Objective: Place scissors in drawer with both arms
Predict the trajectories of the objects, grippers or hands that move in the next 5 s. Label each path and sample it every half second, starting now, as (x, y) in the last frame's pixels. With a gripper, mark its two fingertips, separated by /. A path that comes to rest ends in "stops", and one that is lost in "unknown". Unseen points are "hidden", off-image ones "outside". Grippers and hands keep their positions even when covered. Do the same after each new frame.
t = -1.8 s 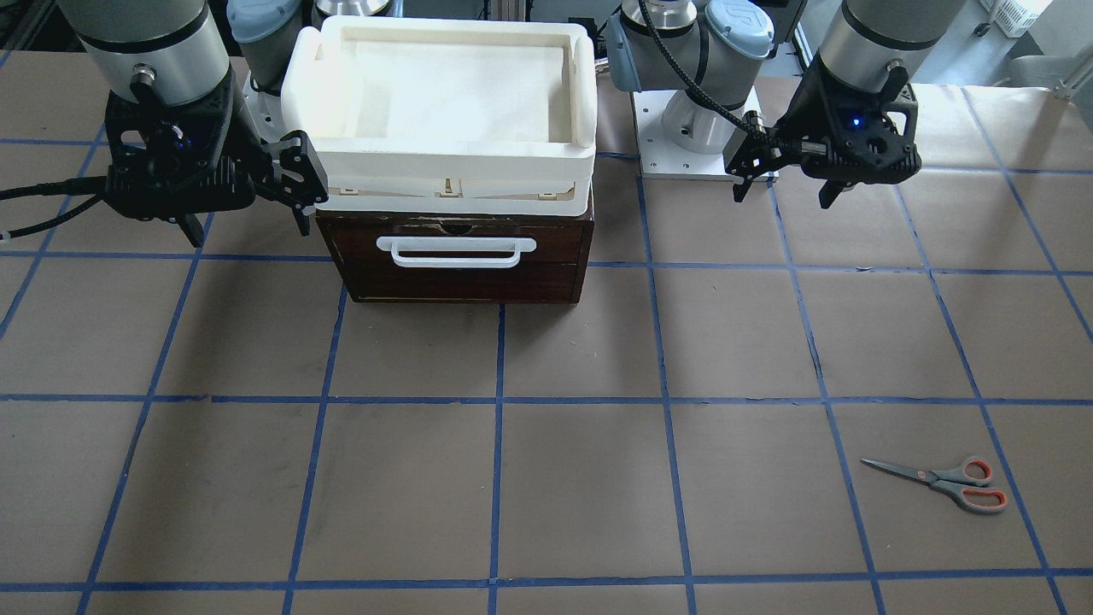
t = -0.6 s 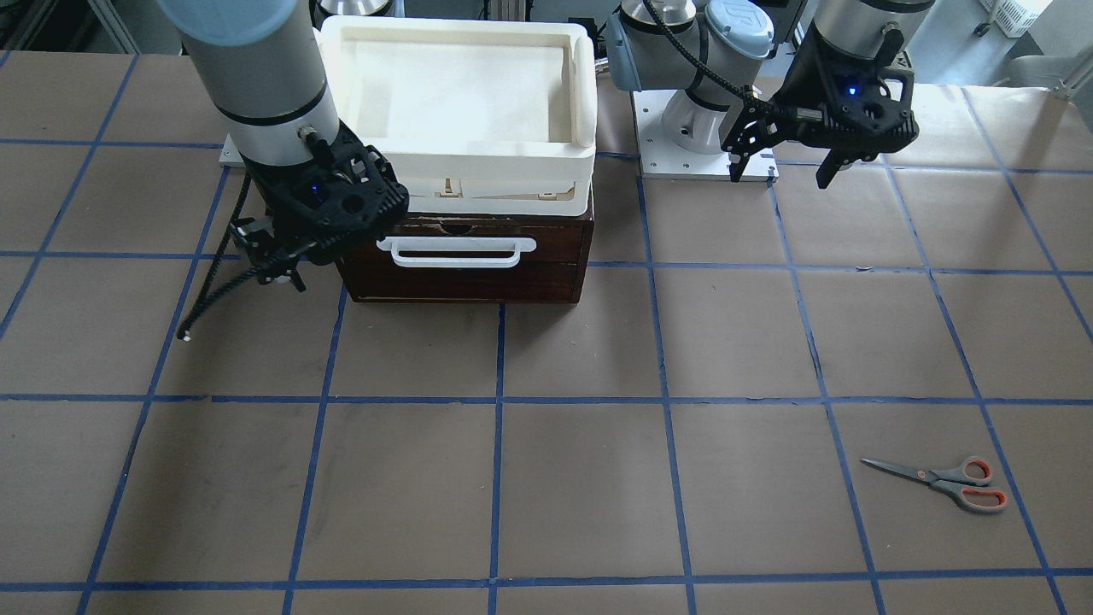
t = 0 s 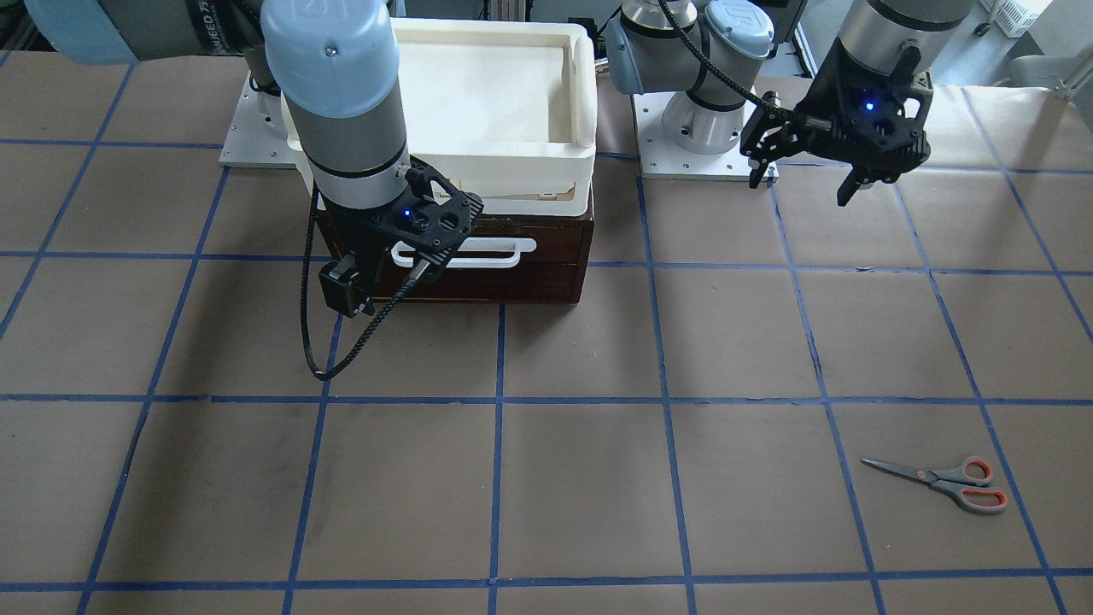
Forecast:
robot's left gripper: (835, 203)/(756, 186) (912, 244)/(840, 203) (974, 315)/(910, 264) (996, 385)/(945, 326) (992, 438)/(948, 380) (976, 472)/(939, 413) (974, 505)/(942, 445) (957, 515)/(932, 459) (946, 508)/(930, 471) (944, 500)/(935, 479) (959, 498)/(950, 477)
robot's right gripper: (413, 245)/(369, 305) (428, 242)/(407, 309) (435, 249)/(426, 317) (444, 247)/(437, 313) (452, 246)/(447, 312) (454, 243)/(451, 308) (454, 247)/(451, 311) (453, 247)/(450, 311) (454, 252)/(452, 316) (454, 258)/(453, 321) (455, 264)/(454, 327)

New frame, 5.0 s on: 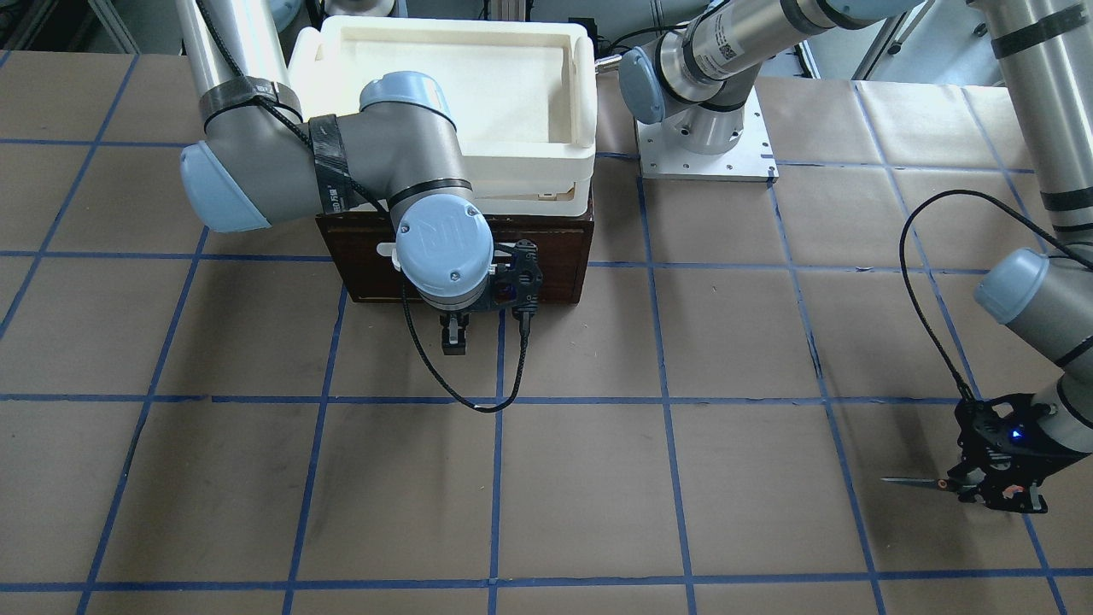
grey and orange scissors: (970, 489) (964, 464) (960, 441) (955, 421) (951, 411) stops
wooden drawer with white handle: (458, 244) (458, 247) (458, 253) (458, 260) (458, 267) (458, 274) (458, 281) (458, 287) (458, 293) (459, 298) (459, 302)
robot's left gripper: (959, 498)/(949, 477) (959, 477)/(948, 455) (953, 447)/(942, 423) (947, 434)/(936, 410) (939, 421)/(927, 396) stops
robot's right gripper: (455, 264)/(454, 327) (457, 274)/(457, 337) (456, 286)/(457, 350) (457, 304)/(457, 369) (458, 320)/(457, 386) (453, 330)/(452, 397) (454, 344)/(452, 411) (456, 354)/(455, 422) (459, 369)/(458, 438) (458, 383)/(457, 453) (458, 386)/(456, 457)

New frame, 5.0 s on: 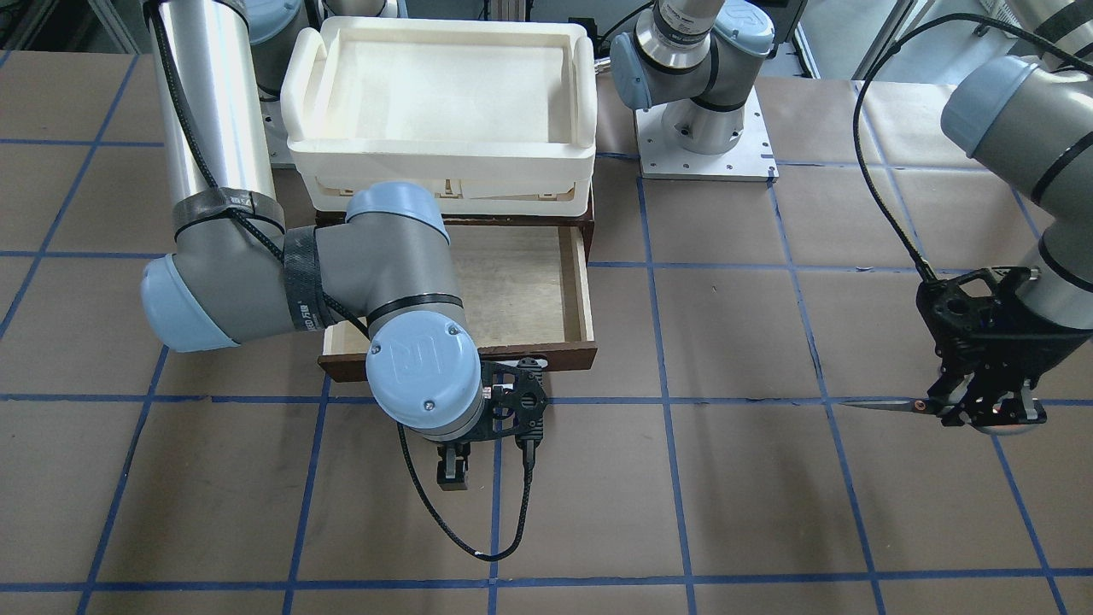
grey and orange scissors: (953, 408) (947, 408) (899, 402) (847, 394) (764, 379) (647, 350) (556, 312) (518, 296) (514, 295) (511, 297) (512, 319)
robot's left gripper: (945, 422)/(932, 398) (937, 423)/(925, 398) (905, 418)/(894, 394) (844, 405)/(836, 381) (762, 394)/(757, 369) (625, 364)/(623, 340) (524, 319)/(525, 297) (504, 302)/(505, 281) (500, 302)/(502, 281) (498, 310)/(501, 276) (508, 313)/(495, 252)
robot's right gripper: (458, 386)/(456, 457) (453, 389)/(449, 461) (453, 391)/(449, 462) (454, 377)/(444, 452) (393, 308)/(355, 386) (324, 226)/(257, 290) (288, 202)/(197, 244) (274, 206)/(176, 239) (260, 205)/(159, 235) stops

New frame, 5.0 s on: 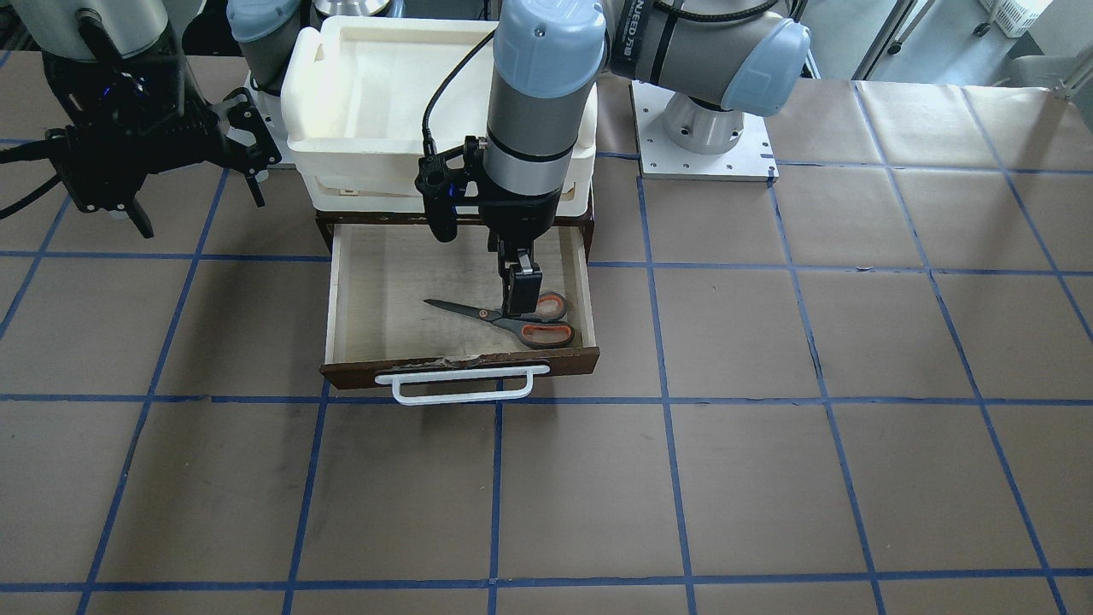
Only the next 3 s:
robot's left gripper: (508, 313)/(495, 252) (622, 331)/(558, 278) (748, 328)/(660, 306) (821, 303)/(742, 307) (819, 276)/(743, 283) (785, 246)/(708, 253) (777, 234)/(702, 241)

